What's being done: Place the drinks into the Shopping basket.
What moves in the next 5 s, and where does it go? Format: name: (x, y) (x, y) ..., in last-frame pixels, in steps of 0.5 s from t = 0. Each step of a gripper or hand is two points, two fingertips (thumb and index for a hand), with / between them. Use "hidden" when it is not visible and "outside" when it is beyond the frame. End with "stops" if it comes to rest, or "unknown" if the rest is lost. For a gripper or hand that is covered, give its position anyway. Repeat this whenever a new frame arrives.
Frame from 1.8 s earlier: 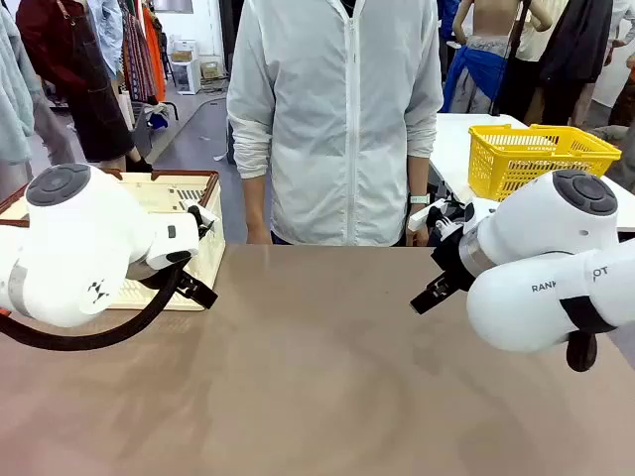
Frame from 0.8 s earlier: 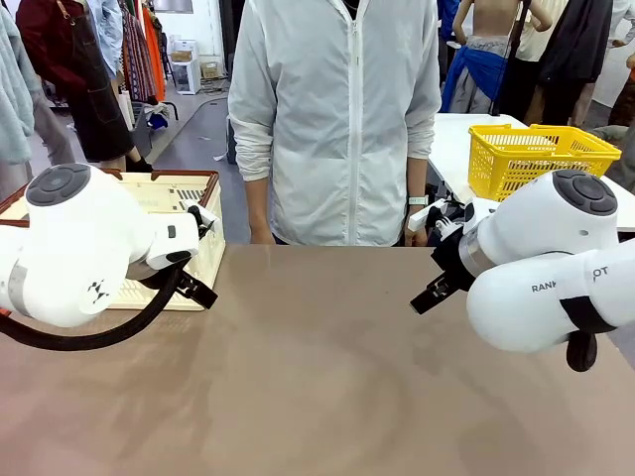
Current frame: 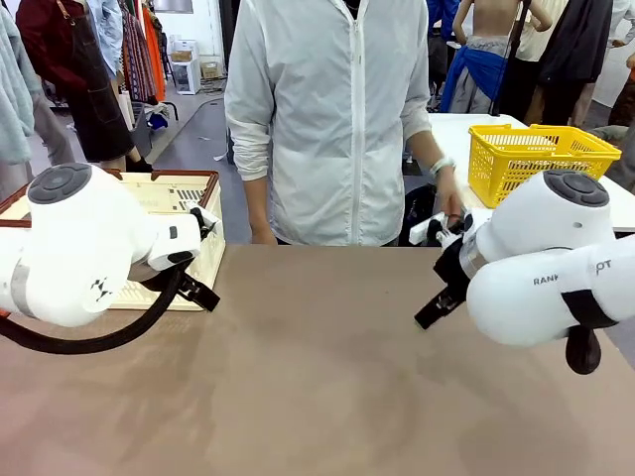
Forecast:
blue Pocari Sweat can: hidden hidden hidden (556, 97) (529, 157) (474, 296) (460, 343) (467, 350) (471, 354) stops
hand on the left: (275, 253)/(267, 263) (269, 253)/(261, 263) (272, 253)/(264, 263) (273, 252)/(266, 262) (274, 250)/(266, 259) (273, 241)/(265, 245) (277, 240)/(270, 244) (278, 241)/(271, 245) (279, 241)/(272, 245) (275, 241)/(268, 246) (263, 243)/(256, 250)
hand on the right: (443, 217)/(455, 224) (530, 138)/(547, 136) (516, 152)/(530, 154) (534, 112)/(547, 104) (514, 151)/(535, 151) (457, 288)/(478, 314) (424, 343)/(456, 367) (427, 341)/(467, 374) (429, 340)/(473, 378) (428, 331)/(473, 365) (413, 277)/(456, 286)
robot's left gripper: (211, 305)/(178, 284) (229, 309)/(200, 311) outside outside outside stops
robot's right gripper: (451, 298)/(420, 320) (468, 319)/(441, 309) outside outside outside outside outside outside outside outside (631, 317)/(629, 285)

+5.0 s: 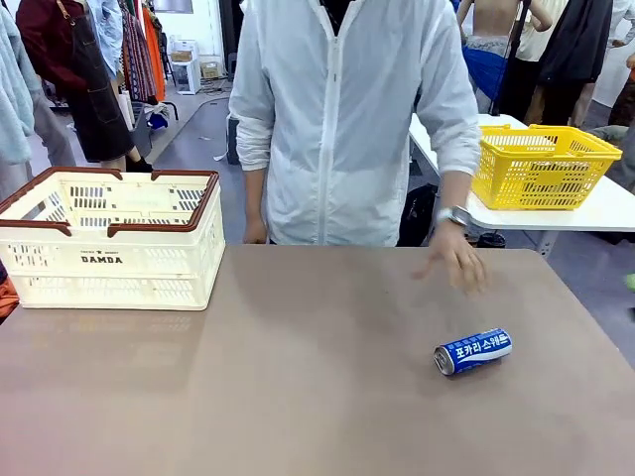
bright green soda can: hidden hidden hidden hidden hidden hidden (531, 142) (457, 154) (321, 159) (294, 185) (239, 268)
hand on the left: (263, 243)/(256, 250) (240, 247)/(234, 257) (239, 248)/(233, 257) (239, 248)/(234, 258) (265, 251)/(259, 261) (291, 253)/(284, 264) (285, 247)/(278, 258) (321, 214)/(323, 233) (319, 150)/(327, 167) (307, 179)/(303, 198) (259, 270)/(229, 267)
hand on the right: (413, 277)/(456, 286) (377, 245)/(385, 250) (371, 248)/(380, 255) (376, 246)/(384, 251) (454, 187)/(467, 187) (517, 152)/(535, 162) (524, 127)/(533, 137) (446, 134)/(470, 138) (331, 126)/(330, 155) (368, 207)/(374, 219) (393, 243)/(401, 247)
robot's right gripper: (631, 317)/(629, 285) outside outside (518, 327)/(489, 316) (519, 325)/(487, 316) (511, 296)/(500, 317) (477, 298)/(502, 336) (471, 310)/(502, 349) (474, 327)/(506, 366) (472, 339)/(502, 376) (472, 342)/(492, 368)

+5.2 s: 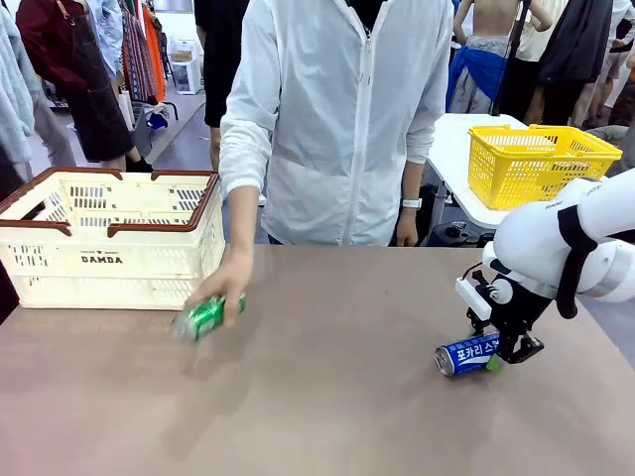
blue Pocari Sweat can: (474, 353) (474, 356) (497, 342) (520, 338) (490, 334) (389, 341) (308, 347) (303, 353) (295, 355) stops
bright green soda can: (209, 316) (181, 377) stops
hand on the left: (230, 323)/(187, 305) (203, 387)/(158, 367) (202, 390)/(139, 388) (204, 391)/(134, 386) (211, 373)/(140, 366) (226, 302)/(191, 304) (237, 245)/(230, 255) (235, 247)/(229, 257) (253, 249)/(246, 259) (283, 250)/(276, 261) (295, 250)/(288, 261)
hand on the right: (400, 245)/(408, 249) (396, 244)/(404, 248) (395, 245)/(403, 249) (396, 245)/(404, 249) (397, 245)/(405, 249) (381, 248)/(389, 254) (369, 250)/(377, 258) outside (397, 230)/(404, 237) (455, 162)/(459, 172) (514, 142)/(524, 148)
robot's right gripper: (473, 344)/(490, 366) (473, 347)/(489, 369) (498, 346)/(510, 364) (521, 349)/(525, 362) (486, 343)/(486, 353) (382, 338)/(359, 343) (326, 363)/(297, 368) (318, 363)/(291, 367) (311, 365)/(283, 371) (321, 360)/(275, 369) (326, 341)/(281, 345)

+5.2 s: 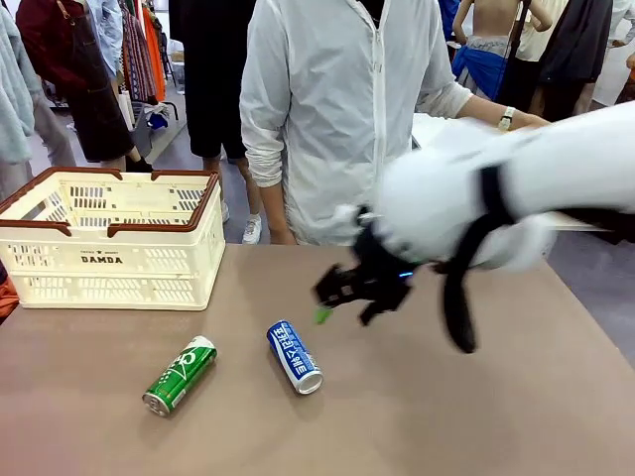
dark green and white can: hidden hidden hidden (560, 110) (477, 142) (399, 169) (375, 175) (374, 183) (373, 190) (397, 217) (483, 284)
hand on the left: (296, 250)/(288, 261) (295, 250)/(288, 261) (297, 249)/(290, 260) (301, 247)/(295, 258) (354, 198)/(361, 213) (374, 165)/(388, 183) (370, 163)/(384, 183) (369, 171)/(385, 189) (369, 178)/(385, 196) (393, 202)/(412, 225) (479, 266)/(499, 290)
hand on the right: (538, 147)/(553, 150) (543, 161)/(558, 164) (549, 143)/(561, 147) (556, 103)/(563, 110) (468, 136)/(482, 150) (389, 154)/(406, 178) (376, 171)/(392, 193) (391, 207)/(403, 220) (406, 244)/(414, 248) (408, 241)/(415, 246) (408, 228)/(416, 235)
robot's left gripper: outside outside outside outside outside (194, 238)/(154, 267) (212, 253)/(170, 278) (255, 276)/(206, 303) (300, 305)/(248, 324) (317, 332)/(270, 353) (315, 352)/(269, 372)
robot's right gripper: (363, 325)/(319, 320) (558, 322)/(548, 282) (606, 337)/(624, 295) (617, 338)/(633, 294) stops

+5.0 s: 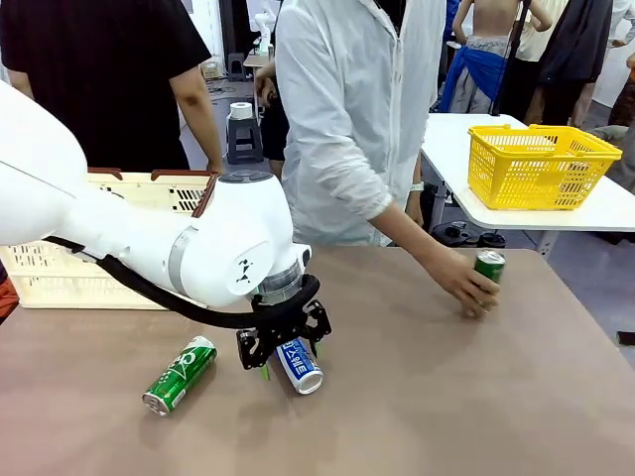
blue Pocari Sweat can: (295, 357) (295, 357) (291, 359) (290, 359) (262, 347) (226, 332) (199, 345) (153, 276) (81, 181) (95, 167) (105, 179)
dark green and white can: (483, 284) (500, 291) stops
hand on the left: (479, 266)/(499, 290) (493, 281)/(514, 302) (400, 229)/(409, 247) (272, 241)/(268, 252) (240, 248)/(233, 258) (232, 248)/(226, 258) (231, 248)/(225, 258) (263, 249)/(256, 259) (280, 247)/(273, 258) stops
hand on the right: (408, 228)/(416, 235) (408, 226)/(416, 233) (406, 241)/(414, 246) (383, 249)/(392, 255) (372, 251)/(381, 258) (365, 252)/(374, 260) (369, 250)/(378, 258) (385, 251)/(394, 259) (394, 252)/(402, 260) stops
robot's left gripper: (315, 352)/(269, 372) (314, 357)/(270, 378) (311, 361)/(274, 378) (305, 367)/(278, 379) (304, 349)/(275, 359) (249, 355)/(211, 348) (207, 373)/(175, 359) (173, 308)/(137, 304) (97, 187)/(64, 192) (112, 179)/(82, 183) (119, 187)/(91, 191)

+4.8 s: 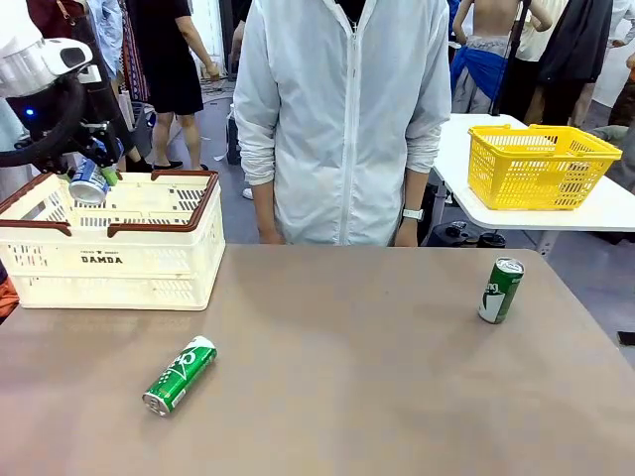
blue Pocari Sweat can: (95, 172) (118, 193) (138, 221) (149, 242) (154, 251) (159, 260) hidden hidden hidden hidden hidden
hand on the left: (284, 248)/(277, 258) (279, 248)/(272, 258) (278, 248)/(271, 258) (278, 248)/(271, 258) (278, 248)/(271, 258) (278, 248)/(271, 258) (278, 249)/(271, 258) (279, 249)/(272, 259) (279, 248)/(272, 258) (288, 246)/(281, 256) (298, 243)/(291, 251)
hand on the right: (395, 253)/(404, 261) (392, 252)/(401, 260) (390, 251)/(399, 259) (392, 250)/(401, 257) (395, 247)/(404, 254) (398, 245)/(407, 250) (500, 166)/(512, 163) (557, 141)/(570, 141) (560, 167)/(576, 171) (546, 153)/(566, 157) (513, 119)/(544, 123)
robot's left gripper: (111, 183)/(81, 187) (135, 208)/(109, 210) (150, 225)/(125, 228) (166, 251)/(143, 253) (170, 257)/(147, 259) (176, 249)/(140, 253) (152, 201)/(112, 210) (82, 167)/(58, 199) outside outside outside

